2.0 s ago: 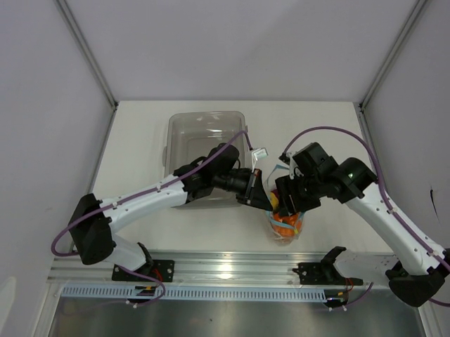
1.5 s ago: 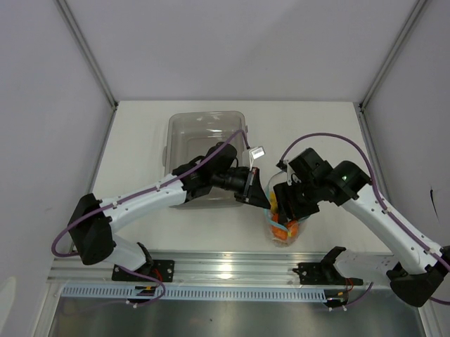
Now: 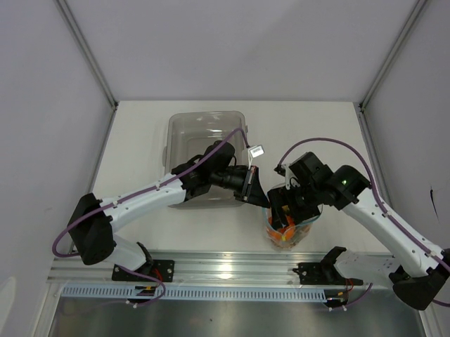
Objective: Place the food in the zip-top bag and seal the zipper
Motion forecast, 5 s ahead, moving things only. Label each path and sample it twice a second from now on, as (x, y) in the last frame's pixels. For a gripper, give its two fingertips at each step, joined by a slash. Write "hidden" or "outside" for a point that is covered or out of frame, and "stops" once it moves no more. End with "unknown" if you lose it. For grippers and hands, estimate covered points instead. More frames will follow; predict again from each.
clear zip-top bag with blue zipper: (290, 216) (289, 217) (291, 216) (290, 210) (289, 209) (289, 208) (291, 206) (291, 205) (291, 204) (287, 208) (282, 214)
orange toy pumpkin: (281, 228) (278, 226) (281, 217) (287, 198) (288, 199) (294, 192) (298, 191) (300, 190) (301, 190) (294, 191) (285, 191)
yellow toy lemon: hidden hidden hidden (278, 203) hidden (280, 197) (280, 199) (279, 199) (279, 200) (275, 204) (270, 210)
toy pineapple: (291, 234) (294, 234) (293, 232) (285, 227) (283, 226) (283, 225) (283, 224) (283, 224) (283, 224) (282, 228) (282, 234)
robot's left gripper: (270, 205)/(270, 205) (270, 205)/(270, 205) (270, 205)/(270, 205) (273, 202)/(273, 202) (276, 199)/(276, 199) (276, 199)/(276, 199) (276, 199)/(276, 199) (276, 199)/(276, 199) (276, 200)/(276, 200) (289, 196)/(289, 196) (290, 210)/(290, 210)
robot's right gripper: (273, 229)/(293, 221) (276, 231)/(287, 226) (280, 223)/(293, 219) (286, 203)/(301, 200) (284, 200)/(300, 197) (295, 194)/(311, 193) (292, 185)/(317, 185) (312, 177)/(329, 181) (320, 197)/(327, 199) (302, 196)/(302, 196) (289, 195)/(289, 195)

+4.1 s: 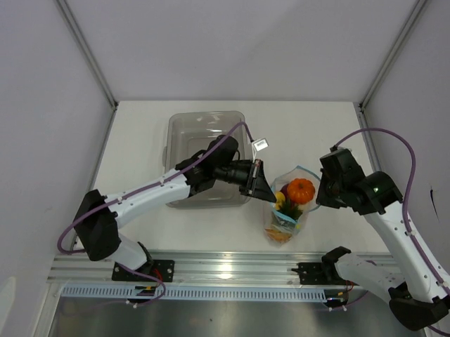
clear zip-top bag with blue zipper: (290, 204) (286, 210) (281, 216) (279, 216) (278, 214) (276, 211) (279, 210) (283, 210) (270, 214) (270, 220) (264, 220)
orange toy pumpkin: (300, 191) (291, 191) (282, 191) (279, 191) (280, 189) (282, 190) (280, 188) (277, 186) (264, 189) (261, 194) (256, 194)
yellow toy lemon: (278, 200) (274, 206) (269, 211) (269, 214) (270, 211) (270, 210) (270, 209) (269, 207) (257, 210) (256, 216) (252, 216)
toy pineapple: (283, 224) (282, 230) (282, 235) (281, 237) (281, 235) (280, 235) (286, 234) (292, 234) (276, 237) (280, 241) (277, 239)
robot's left gripper: (276, 200)/(276, 200) (292, 201)/(292, 201) (290, 210)/(290, 210) (287, 209)/(287, 209) (285, 204)/(285, 204) (284, 202)/(284, 202) (278, 195)/(281, 195) (267, 164)/(270, 187) (276, 170)/(264, 195) (282, 180)/(267, 195) (282, 192)/(266, 210)
robot's right gripper: (320, 199)/(320, 200) (298, 193)/(298, 193) (287, 197)/(287, 197) (286, 198)/(294, 200) (286, 204)/(306, 204) (294, 224)/(304, 223) (296, 214)/(296, 214) (286, 200)/(286, 200) (280, 206)/(280, 206) (275, 208)/(275, 208) (278, 205)/(278, 205)

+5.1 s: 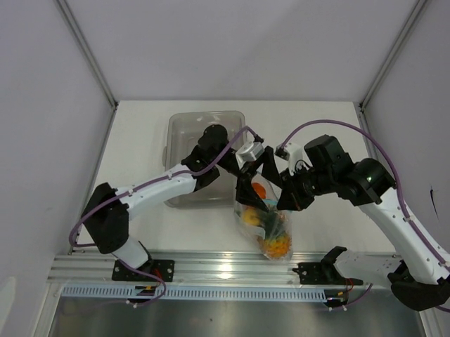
clear zip-top bag with blue zipper: (264, 220) (266, 221) (269, 221) (264, 215) (259, 212) (258, 211) (258, 212) (260, 215) stops
orange toy pumpkin: (255, 194) (256, 194) (253, 202) (246, 201) (239, 201) (239, 201) (239, 203) (239, 207) stops
yellow toy lemon: (252, 216) (254, 218) (260, 221) (258, 219) (253, 218) (253, 218) (252, 219) (253, 223) stops
toy pineapple: (276, 239) (279, 239) (287, 236) (285, 228) (280, 224) (280, 223) (279, 225) (282, 227) stops
white toy radish: hidden hidden hidden (252, 225) (249, 225) (248, 225) (248, 227) (250, 230) stops
robot's left gripper: (286, 190)/(270, 211) (286, 195)/(273, 214) (278, 208)/(277, 211) (276, 203)/(276, 203) (269, 197)/(269, 197) (269, 198)/(269, 198) (269, 198)/(269, 198) (270, 190)/(269, 198) (278, 188)/(277, 197) (279, 192)/(279, 195) (279, 192)/(279, 192)
robot's right gripper: (278, 206)/(278, 206) (278, 205)/(278, 205) (280, 200)/(280, 200) (277, 198)/(291, 189) (280, 200)/(292, 192) (270, 196)/(275, 192) (276, 197)/(276, 197) (273, 199)/(273, 199) (269, 201)/(269, 201) (269, 201)/(269, 201) (273, 199)/(273, 199)

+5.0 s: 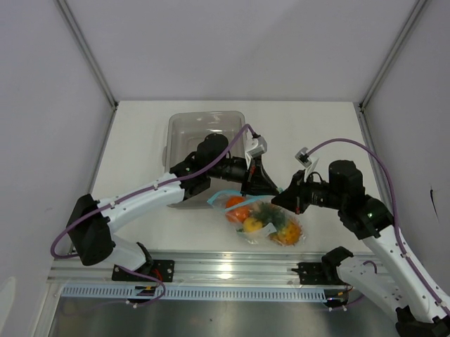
clear zip-top bag with blue zipper: (259, 217) (269, 222) (266, 225) (264, 225) (271, 223) (266, 226) (251, 228) (253, 220) (255, 225) (254, 223) (250, 222)
orange toy pumpkin: (237, 209) (246, 216) (243, 215) (242, 214) (249, 216) (243, 214) (227, 219) (229, 216) (229, 218) stops
yellow toy lemon: (253, 225) (260, 230) (255, 231) (252, 230) (261, 230) (253, 230) (242, 236) (246, 231) (244, 233) stops
toy pineapple: (281, 227) (291, 230) (287, 234) (286, 234) (294, 228) (287, 235) (273, 238) (278, 229) (276, 235) (276, 232) (275, 231)
robot's left gripper: (279, 193)/(279, 193) (272, 196)/(272, 196) (270, 200)/(270, 200) (270, 199)/(270, 199) (268, 200)/(268, 200) (266, 205)/(266, 205) (269, 196)/(269, 196) (267, 190)/(268, 198) (257, 199)/(258, 211) (255, 207)/(256, 208) (252, 210)/(252, 210)
robot's right gripper: (272, 200)/(272, 200) (277, 198)/(277, 198) (266, 210)/(266, 209) (266, 207)/(266, 207) (268, 200)/(268, 200) (261, 211)/(265, 205) (255, 219)/(256, 217) (257, 215)/(257, 215) (257, 215)/(257, 215) (257, 210)/(257, 210) (261, 213)/(261, 211)

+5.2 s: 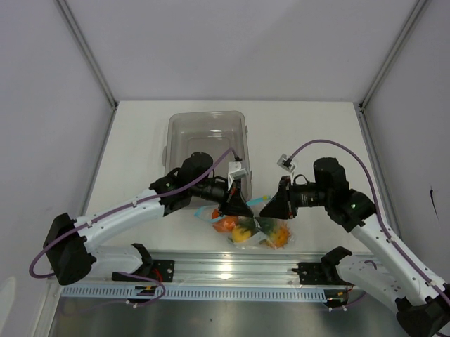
clear zip-top bag with blue zipper: (249, 223) (247, 228) (248, 227) (248, 226) (249, 226) (254, 227) (257, 229) (259, 230) (267, 226) (267, 224) (262, 228)
orange toy pumpkin: (224, 220) (222, 220) (223, 216) (224, 215) (224, 215) (230, 214) (232, 221) (232, 228) (240, 220) (242, 217) (237, 218)
yellow toy lemon: (241, 234) (238, 236) (238, 235) (238, 233) (238, 232) (243, 231) (247, 236) (251, 241) (256, 234) (256, 231) (250, 234)
toy pineapple: (274, 232) (267, 238) (267, 238) (267, 238) (268, 238) (274, 238) (278, 237) (282, 234) (288, 233) (288, 232) (281, 238)
robot's left gripper: (253, 214)/(253, 214) (254, 205)/(255, 213) (268, 187)/(269, 193) (268, 193)/(269, 198) (269, 197)/(269, 197) (268, 198)/(268, 198) (266, 203)/(266, 203) (266, 203)/(266, 203) (267, 201)/(267, 201) (261, 205)/(261, 205) (261, 204)/(261, 204)
robot's right gripper: (260, 213)/(260, 212) (259, 212)/(259, 212) (258, 212)/(258, 212) (259, 210)/(259, 210) (258, 210)/(258, 210) (264, 208)/(264, 208) (257, 214)/(258, 213) (258, 216)/(258, 216) (264, 205)/(264, 205) (265, 203)/(265, 203) (261, 208)/(263, 202)

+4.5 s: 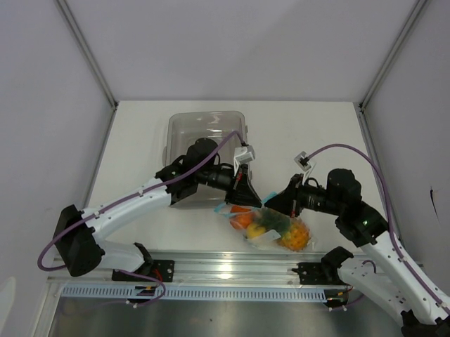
clear zip-top bag with blue zipper: (267, 224) (262, 228) (257, 233) (254, 231) (253, 226) (252, 224) (251, 222) (252, 221) (253, 218) (269, 213) (291, 202)
orange toy pumpkin: (242, 217) (237, 218) (233, 218) (230, 220) (230, 221) (230, 221) (231, 220) (233, 218) (235, 212) (253, 196) (278, 181)
yellow toy lemon: (256, 231) (250, 234) (244, 237) (245, 236) (250, 234) (250, 232) (250, 230) (251, 229) (253, 225) (263, 213) (283, 195)
toy pineapple: (288, 232) (281, 238) (274, 244) (272, 239) (273, 231) (270, 228) (268, 225) (269, 225) (270, 226) (280, 228) (296, 218)
white toy radish: hidden hidden hidden hidden (246, 245) (245, 243) (244, 241) (245, 240) (245, 236) (254, 226) (270, 213)
robot's left gripper: (262, 205)/(262, 205) (261, 204)/(261, 204) (260, 207)/(260, 207) (258, 203)/(258, 203) (240, 206)/(240, 206) (226, 210)/(226, 210) (216, 214)/(216, 215) (215, 215)/(215, 215) (210, 205)/(219, 223) (220, 181)/(229, 201) (221, 189)/(229, 208)
robot's right gripper: (265, 202)/(265, 202) (261, 207)/(263, 202) (258, 214)/(258, 214) (263, 206)/(263, 206) (273, 202)/(273, 202) (275, 200)/(275, 200) (278, 199)/(278, 199) (279, 198)/(279, 198) (282, 196)/(282, 196) (298, 194)/(298, 194) (324, 186)/(324, 186)

